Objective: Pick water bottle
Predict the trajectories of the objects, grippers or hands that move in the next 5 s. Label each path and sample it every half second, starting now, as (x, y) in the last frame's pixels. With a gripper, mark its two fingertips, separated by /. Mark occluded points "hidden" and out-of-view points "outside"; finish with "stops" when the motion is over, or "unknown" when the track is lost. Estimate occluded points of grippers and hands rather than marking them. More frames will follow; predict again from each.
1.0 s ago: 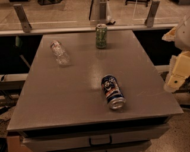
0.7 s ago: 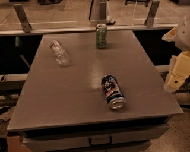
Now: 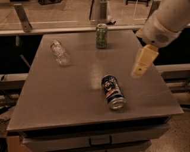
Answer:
clear plastic water bottle: (60, 53) (60, 53) (60, 53) (60, 53) (60, 53) (60, 53) (60, 53) (61, 53) (61, 52) (62, 47) (66, 37)
robot gripper with yellow fingers: (135, 75)/(137, 34) (107, 62)/(111, 27) (91, 54)/(96, 20) (77, 53)/(85, 23) (56, 55)/(67, 27) (49, 56)/(61, 32) (45, 56)/(59, 34) (48, 56)/(60, 40) (53, 55)/(61, 47) (55, 50)/(62, 43) (60, 41)/(66, 33)

